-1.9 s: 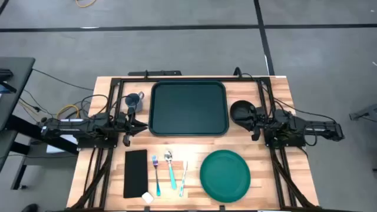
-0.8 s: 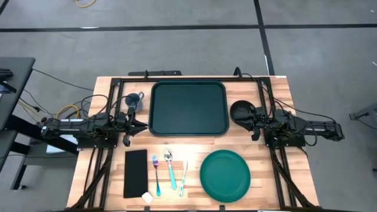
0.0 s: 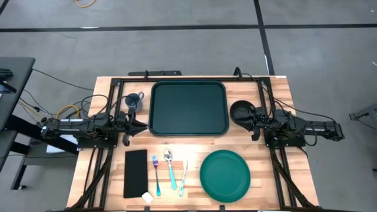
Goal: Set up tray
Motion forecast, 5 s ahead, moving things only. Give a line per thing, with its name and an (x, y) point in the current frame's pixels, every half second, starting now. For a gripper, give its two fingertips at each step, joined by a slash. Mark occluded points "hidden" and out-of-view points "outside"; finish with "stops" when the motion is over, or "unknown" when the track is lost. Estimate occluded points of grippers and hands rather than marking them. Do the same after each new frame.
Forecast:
blue-grey mug: (134, 102) (134, 102) (134, 102) (134, 102) (134, 102) (134, 102) (134, 102) (147, 92) (189, 78) (199, 91) (197, 94)
robot's left gripper: (148, 127)/(148, 129) (148, 122)/(148, 122) (139, 106)/(139, 108) (137, 97)/(140, 101) (135, 100)/(138, 104) (133, 108)/(137, 111) (134, 110)/(135, 111) (157, 96)/(157, 96) (192, 81)/(192, 81) (199, 97)/(199, 97) (199, 99)/(199, 99)

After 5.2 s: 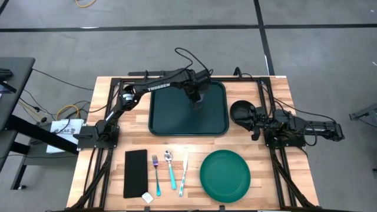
blue-grey mug: (197, 95) (200, 94) (201, 98) (202, 98) (204, 98) (207, 97) (203, 94) (208, 96) (209, 98) (211, 98) (211, 91)
robot's left gripper: (197, 100)/(197, 100) (201, 97)/(201, 97) (202, 104)/(202, 104) (201, 102)/(201, 102) (205, 103)/(205, 103) (206, 103)/(206, 103) (202, 99)/(202, 99) (207, 103)/(207, 103) (208, 105)/(208, 105) (207, 101)/(207, 102) (201, 87)/(203, 91)
robot's right gripper: (235, 121)/(235, 120) (241, 107)/(240, 106) (237, 104)/(237, 102) (221, 93)/(222, 91) (215, 88)/(217, 86) (216, 85)/(218, 83) (215, 87)/(217, 85) (214, 87)/(216, 85) (215, 87)/(216, 85) (216, 86)/(216, 85) (215, 83)/(215, 83)

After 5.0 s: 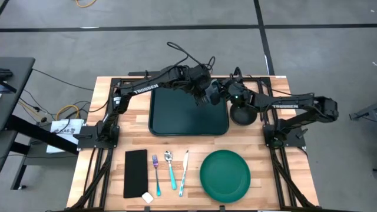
blue-grey mug: (211, 91) (213, 88) (211, 88) (210, 87) (209, 86) (204, 87) (201, 88) (200, 88) (197, 85) (193, 79) (194, 88)
robot's left gripper: (201, 87)/(203, 91) (192, 70)/(195, 76) (190, 67)/(192, 73) (190, 66)/(192, 72) (190, 66)/(192, 72) (190, 78)/(190, 84) (195, 82)/(193, 88) (194, 87)/(192, 92) (193, 89)/(193, 89) (188, 84)/(188, 84) (189, 93)/(189, 93)
robot's right gripper: (215, 83)/(215, 83) (225, 85)/(225, 85) (228, 88)/(228, 88) (224, 87)/(224, 87) (221, 83)/(221, 83) (216, 82)/(216, 82) (213, 83)/(213, 83) (209, 81)/(210, 81) (209, 81)/(209, 80) (207, 82)/(209, 81) (212, 83)/(215, 81)

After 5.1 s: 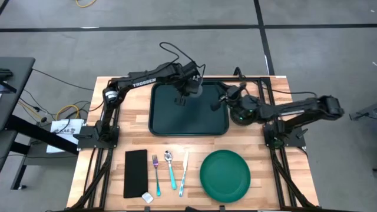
blue-grey mug: (194, 90) (192, 92) (177, 89) (164, 86) stops
robot's left gripper: (190, 94)/(190, 94) (189, 97)/(189, 97) (181, 97)/(181, 97) (166, 91)/(166, 91) (164, 93)/(164, 93) (165, 91)/(165, 92) (165, 90)/(166, 91) (167, 84)/(168, 85) (169, 71)/(170, 73) (166, 56)/(167, 58) (170, 79)/(171, 81)
robot's right gripper: (215, 83)/(217, 81) (217, 87)/(219, 85) (213, 93)/(215, 91) (212, 94)/(214, 92) (213, 92)/(215, 90) (213, 91)/(215, 89) (213, 91)/(215, 89) (213, 91)/(215, 88) (211, 95)/(212, 93) (221, 102)/(223, 99) (236, 117)/(237, 115)

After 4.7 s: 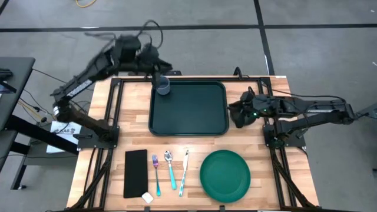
robot's left gripper: (172, 66)/(173, 68) (163, 84)/(164, 86) (157, 102)/(157, 104) (158, 120)/(157, 121) (156, 133)/(156, 135) stops
robot's right gripper: (227, 108)/(229, 106) (242, 120)/(243, 119) (243, 126)/(244, 124) (237, 139)/(238, 137) (235, 153)/(237, 151) (238, 157)/(239, 154) (236, 156)/(238, 151) (228, 158)/(230, 154) (237, 154)/(240, 150) (239, 159)/(241, 155) (236, 162)/(237, 160)

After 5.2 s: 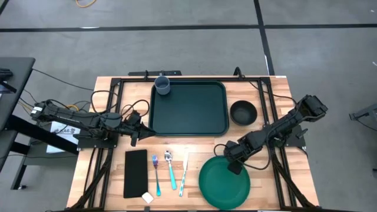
green plate: (224, 182) (213, 162) (201, 142) (203, 112) stops
robot's right gripper: (236, 162)/(236, 162) (230, 157)/(230, 157) (219, 128)/(219, 128) (225, 98)/(225, 98) (222, 103)/(222, 103) (222, 100)/(223, 100) (220, 97)/(220, 97) (229, 98)/(229, 97) (238, 111)/(239, 109) (234, 118)/(239, 113) (231, 121)/(234, 117)

